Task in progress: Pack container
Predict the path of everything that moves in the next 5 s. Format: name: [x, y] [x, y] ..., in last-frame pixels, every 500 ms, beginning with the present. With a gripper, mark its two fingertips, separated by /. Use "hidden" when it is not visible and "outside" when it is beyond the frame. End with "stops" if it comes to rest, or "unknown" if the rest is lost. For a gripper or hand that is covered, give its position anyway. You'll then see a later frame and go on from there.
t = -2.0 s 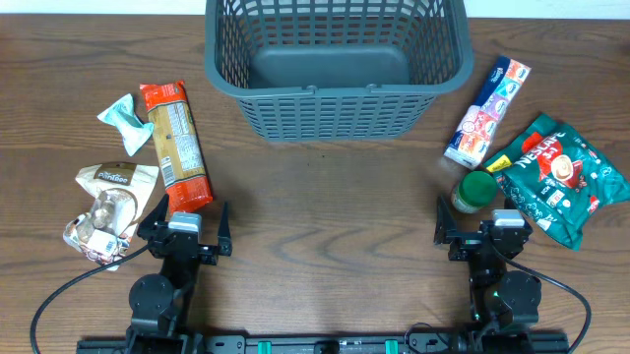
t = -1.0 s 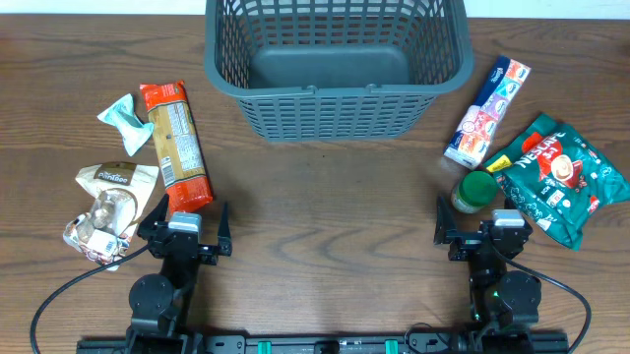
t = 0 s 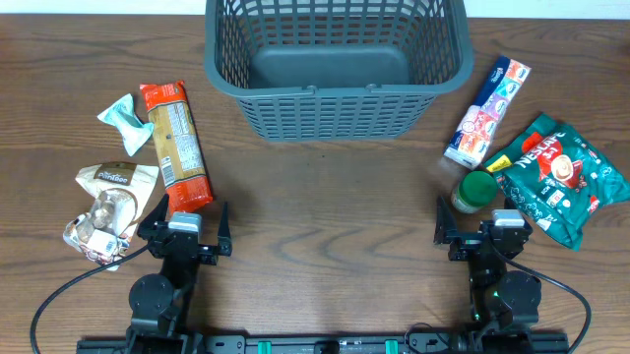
multicolour tissue multipack: [487, 111] [487, 111] [487, 111] [487, 111] [487, 111] [487, 111] [487, 111] [487, 111] [486, 110] [502, 75] [518, 31]
robot's left gripper: [170, 196]/[224, 204] [170, 198]/[223, 201] [135, 161]/[191, 150] [143, 136]/[197, 126] [144, 139]/[198, 130] [144, 142]/[198, 133] [144, 143]/[199, 134] stops
robot's right gripper: [448, 199]/[501, 200] [449, 197]/[499, 202] [480, 145]/[531, 157] [515, 52]/[565, 71] [498, 53]/[533, 81] [500, 82]/[539, 108] [480, 88]/[519, 110] [468, 99]/[504, 119] [485, 111]/[488, 112] [508, 65]/[512, 67] outside

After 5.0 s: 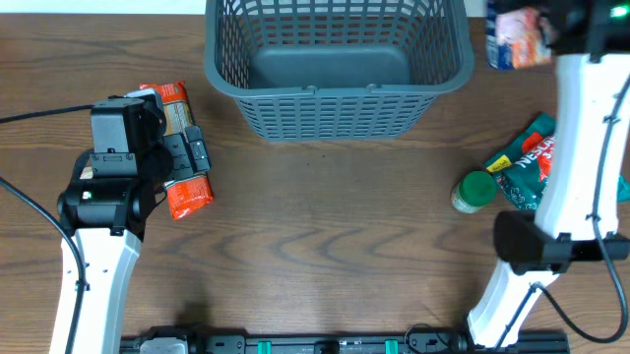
multicolour tissue multipack: [518, 31] [430, 7] [349, 26] [338, 45] [324, 79] stops
robot's left gripper: [145, 148]/[199, 138] [145, 151]/[199, 142] [145, 151]/[199, 142] [145, 152]/[199, 143] [145, 154]/[200, 145] [136, 171]/[191, 158] [96, 114]/[151, 94] [133, 113]/[180, 100] [148, 134]/[192, 124] [158, 158]/[200, 149] [168, 155]/[196, 150]
robot's right gripper: outside outside [343, 19]/[345, 14] [338, 37]/[345, 18] [330, 53]/[351, 9] outside [536, 5]/[596, 17] [525, 15]/[580, 28] stops

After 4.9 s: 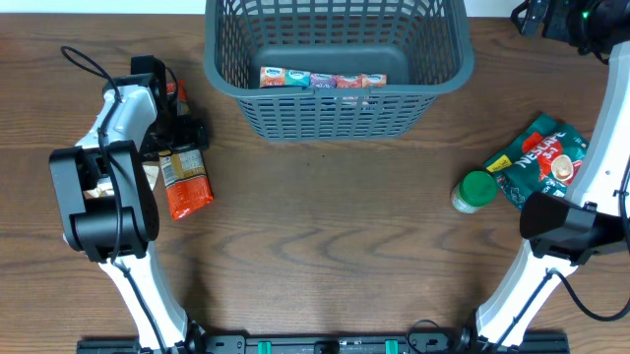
orange spaghetti packet: [176, 148] [181, 148] [161, 74] [191, 42] [256, 39] [320, 35] [326, 63] stops
robot's left gripper: [163, 156]/[202, 149] [175, 155]/[190, 152] [141, 69]/[157, 66] outside/[248, 6] outside [305, 27]/[309, 36] [294, 20]/[316, 63] outside/[278, 34] [93, 58]/[158, 60] [142, 123]/[192, 124] [152, 135]/[201, 136]
robot's right gripper: [524, 17]/[579, 30] [523, 18]/[578, 31] [522, 21]/[578, 33] [522, 22]/[577, 34] [521, 24]/[577, 35] [521, 26]/[576, 37] [521, 26]/[576, 37] [528, 20]/[585, 30] [545, 43]/[605, 65] [474, 135]/[529, 150] [452, 180]/[499, 193]

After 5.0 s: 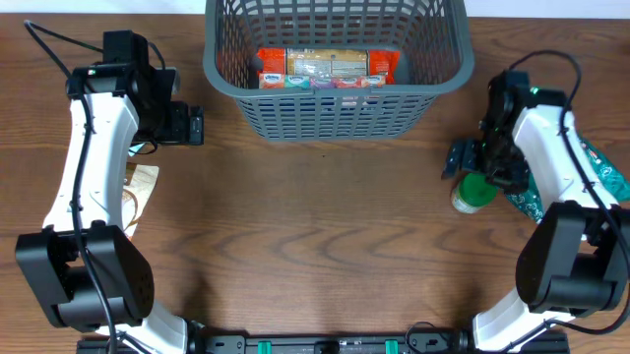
green-lidded jar: [474, 192] [474, 192] [467, 192] [512, 112] hidden hidden hidden [403, 71] stops
robot's left gripper: [152, 135]/[201, 136] [152, 135]/[201, 136] [152, 135]/[201, 136] [152, 135]/[201, 136] [152, 133]/[201, 135] [146, 124]/[197, 127] stops
robot's right gripper: [452, 180]/[499, 193] [444, 188]/[488, 202] [451, 193]/[478, 201] [486, 117]/[515, 128] outside [412, 3]/outside [385, 53]/[411, 41] [373, 65]/[411, 46] [375, 27]/[421, 5] outside outside

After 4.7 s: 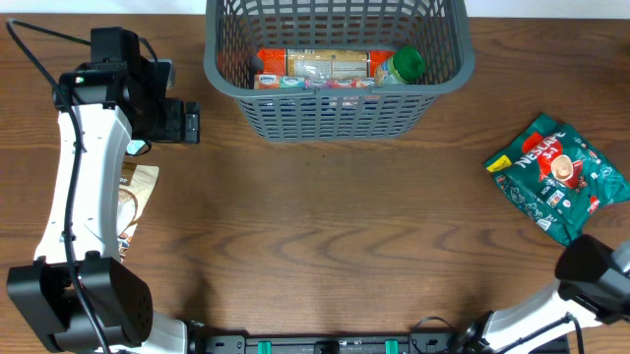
green Nescafe bag: [557, 179] [557, 179] [557, 179] [553, 171] [548, 163] [545, 164] [542, 164] [559, 119] [541, 38] [465, 16] [370, 38]
robot's right gripper: outside [603, 146]/outside [563, 184]/[592, 224] [555, 179]/[585, 215] [545, 169]/[572, 200] [551, 176]/[559, 186] [554, 179]/[556, 181] [590, 131]/[594, 133] [592, 6]/[598, 6] outside [371, 29]/[374, 27]

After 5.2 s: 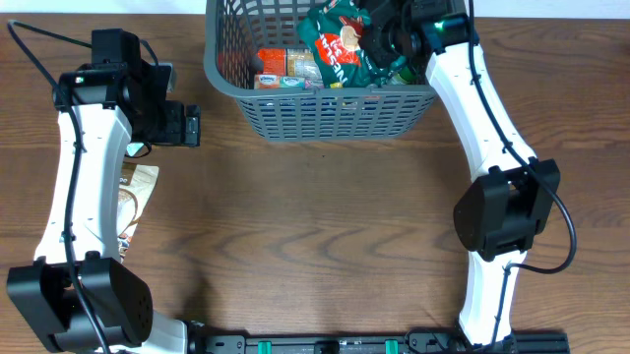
green Nescafe bag: [352, 42] [365, 49] stops
small light teal packet: [126, 124] [126, 124] [126, 124] [126, 124] [126, 124] [126, 124] [129, 127] [187, 68] [274, 19] [311, 52] [307, 65]
robot's left gripper: [146, 131]/[197, 134] [146, 132]/[197, 134] [56, 92]/[120, 75] [76, 116]/[123, 92] [103, 134]/[144, 114] [107, 140]/[146, 120] [126, 139]/[140, 131] [102, 70]/[106, 69] [271, 25]/[274, 30] [301, 58]/[302, 62] [292, 47]/[307, 93]
robot's right gripper: [370, 40]/[377, 35] [362, 24]/outside outside [597, 30]/outside [580, 44]/outside [578, 49]/outside [576, 53]/outside [572, 61]/[628, 87] [571, 63]/[628, 87] [567, 70]/[625, 94] [566, 73]/[624, 97]

